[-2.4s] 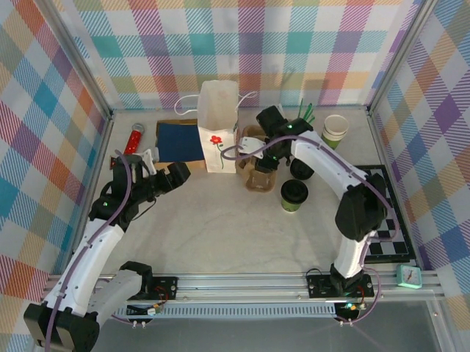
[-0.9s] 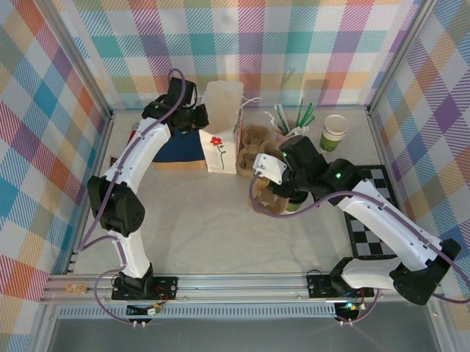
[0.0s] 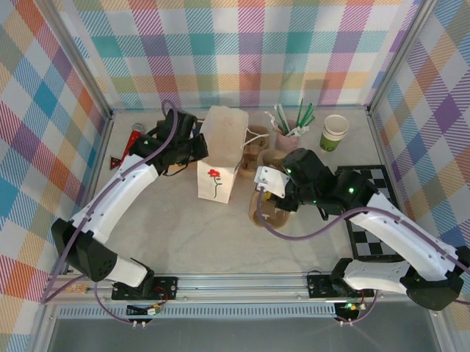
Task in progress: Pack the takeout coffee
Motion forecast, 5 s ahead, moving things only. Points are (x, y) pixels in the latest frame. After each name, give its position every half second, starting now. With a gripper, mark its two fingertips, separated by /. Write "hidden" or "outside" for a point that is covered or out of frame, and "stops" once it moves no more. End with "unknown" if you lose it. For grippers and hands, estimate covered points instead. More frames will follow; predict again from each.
white paper bag with rose: (222, 153) (219, 166) (219, 174) (220, 180) (221, 186) (221, 192) stops
brown pulp cup carrier: (272, 189) (279, 194) (287, 197) (279, 191) (258, 181) (238, 170) (228, 173) (221, 179) stops
robot's left gripper: (202, 150)/(203, 149) (200, 171)/(202, 170) (200, 180)/(202, 179) (202, 186)/(205, 184) (192, 192)/(207, 184) (169, 180)/(190, 173) (153, 174)/(172, 160) (162, 182)/(178, 169) (166, 181)/(176, 173) (169, 179)/(174, 174) (170, 179)/(175, 174)
robot's right gripper: (269, 193)/(271, 185) (274, 198)/(277, 189) (284, 198)/(287, 188) (284, 194)/(287, 184) (257, 177)/(260, 166) (231, 170)/(234, 160) (217, 174)/(219, 165) (216, 182)/(217, 173) (218, 186)/(219, 178) (219, 187)/(220, 180) (215, 183)/(217, 176)

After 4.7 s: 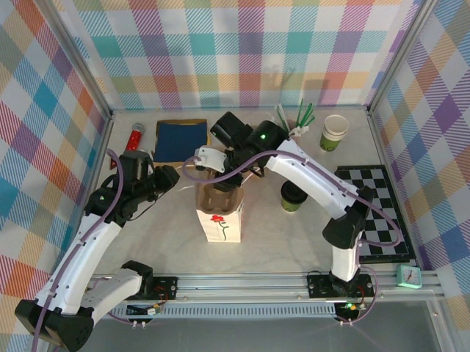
white paper bag with rose: (220, 194) (221, 192) (221, 191) (221, 193) (222, 196) (222, 200) (223, 202) (223, 203) (224, 205) (222, 203) (220, 202)
brown pulp cup carrier: (220, 183) (220, 179) (221, 178) (221, 182) (222, 187) (224, 192) (225, 195) (227, 198) (228, 201) (227, 202) (224, 203)
robot's left gripper: (169, 179)/(175, 174) (169, 179)/(175, 174) (169, 179)/(175, 174) (169, 179)/(175, 174) (171, 176)/(174, 174) (172, 176)/(174, 174) (171, 174)/(172, 173) (173, 169)/(174, 168) (174, 163)/(175, 162) (177, 160)/(178, 159) (178, 159)/(178, 159)
robot's right gripper: (217, 186)/(218, 179) (216, 181)/(218, 173) (219, 177)/(221, 171) (221, 183)/(222, 178) (221, 187)/(222, 182) (226, 195)/(227, 191) (230, 200)/(231, 195) (230, 203)/(231, 199) (231, 206)/(232, 201) stops

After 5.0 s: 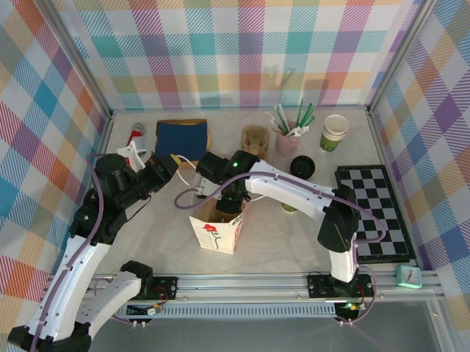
white paper bag with rose: (220, 202) (219, 202) (217, 200) (212, 200) (211, 201) stops
brown pulp cup carrier: (224, 203) (223, 203) (221, 204) (218, 206) (218, 208) (217, 210) stops
robot's left gripper: (178, 159)/(178, 159) (177, 158)/(178, 157) (178, 158)/(178, 157) (178, 159)/(179, 158) (179, 161)/(180, 159) (178, 162)/(180, 160) (177, 164)/(181, 160) (169, 167)/(184, 157) (152, 167)/(177, 156) (166, 171)/(192, 168) (184, 175)/(193, 174)
robot's right gripper: (228, 208)/(230, 203) (228, 210)/(230, 203) (226, 212)/(230, 199) (224, 211)/(229, 193) (225, 209)/(231, 188) (223, 206)/(231, 180) (225, 198)/(236, 168) (233, 174)/(254, 146) (245, 163)/(271, 148) (249, 173)/(270, 167) (231, 172)/(246, 170)

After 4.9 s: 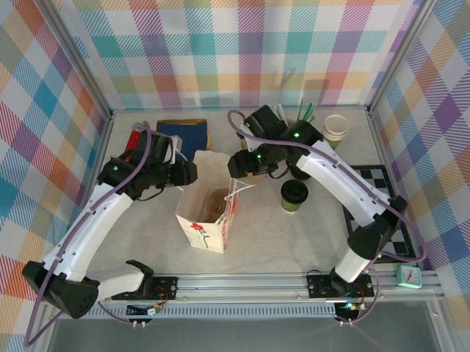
white paper bag with rose: (209, 201) (206, 199) (203, 190) (204, 188) (205, 190) (209, 188) (216, 188) (222, 189) (225, 191) (235, 200) (245, 208)
brown pulp cup carrier: (216, 213) (214, 210) (209, 199) (207, 194) (212, 183) (217, 177) (220, 178) (222, 178) (225, 182) (238, 199) (252, 217)
robot's left gripper: (180, 174)/(194, 173) (186, 174)/(188, 174) (181, 170)/(181, 170) (179, 171)/(180, 171) (179, 179)/(180, 179) (187, 179)/(188, 179) (198, 190)/(198, 190) (202, 188)/(203, 189) (201, 183)/(202, 184) (202, 180)/(203, 179) (215, 190)/(216, 190)
robot's right gripper: (234, 172)/(250, 169) (228, 163)/(242, 161) (224, 160)/(237, 158) (222, 167)/(223, 166) (230, 161)/(230, 161) (232, 156)/(232, 156) (241, 171)/(241, 171) (238, 168)/(238, 168) (239, 165)/(239, 165) (251, 177)/(251, 177) (260, 185)/(261, 184)

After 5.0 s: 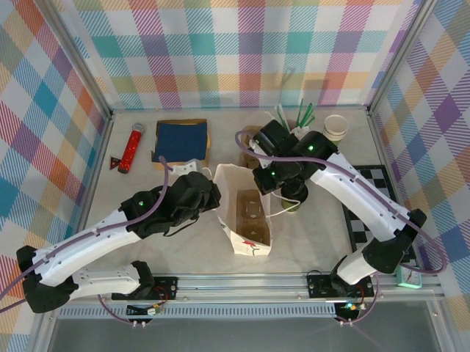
white paper bag with rose: (245, 208) (248, 211) (247, 212) (245, 209) (241, 201) (239, 196) (239, 195) (239, 195) (238, 194) (240, 193) (244, 191)
brown pulp cup carrier: (252, 217) (250, 223) (249, 224) (247, 221) (244, 213) (241, 207) (241, 207) (241, 207) (240, 206) (242, 205) (245, 203)
robot's left gripper: (215, 190)/(216, 189) (213, 189)/(224, 185) (206, 178)/(225, 175) (191, 161)/(212, 159) (178, 158)/(199, 155) (171, 159)/(193, 155) (168, 152)/(186, 143) (179, 144)/(190, 132) (181, 148)/(191, 136) (179, 146)/(189, 134) (176, 148)/(187, 136)
robot's right gripper: (260, 185)/(261, 184) (262, 184)/(270, 180) (261, 173)/(269, 169) (262, 166)/(265, 164) (257, 156)/(258, 155) (244, 150)/(254, 143) (259, 155)/(277, 144) (280, 227)/(291, 218) (248, 247)/(258, 240) (263, 218)/(274, 216) (270, 215)/(282, 213)

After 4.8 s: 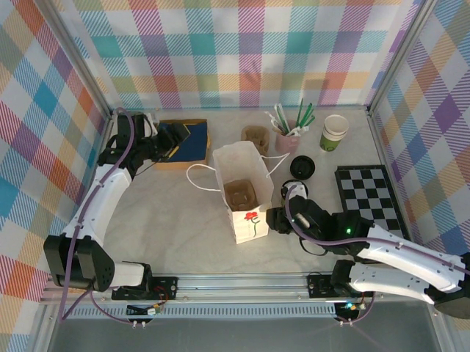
robot's left gripper: (178, 145)/(188, 133) (170, 149)/(182, 138) (158, 154)/(172, 144) (154, 169)/(170, 160) (153, 169)/(169, 160) stops
robot's right gripper: (269, 212)/(280, 211) (287, 212)/(315, 208) (305, 185)/(336, 187) (287, 185)/(315, 183) (283, 187)/(310, 184) (284, 190)/(310, 187) (284, 191)/(310, 188) (283, 191)/(309, 189) (283, 189)/(310, 186) (282, 192)/(309, 188) (283, 193)/(310, 190)

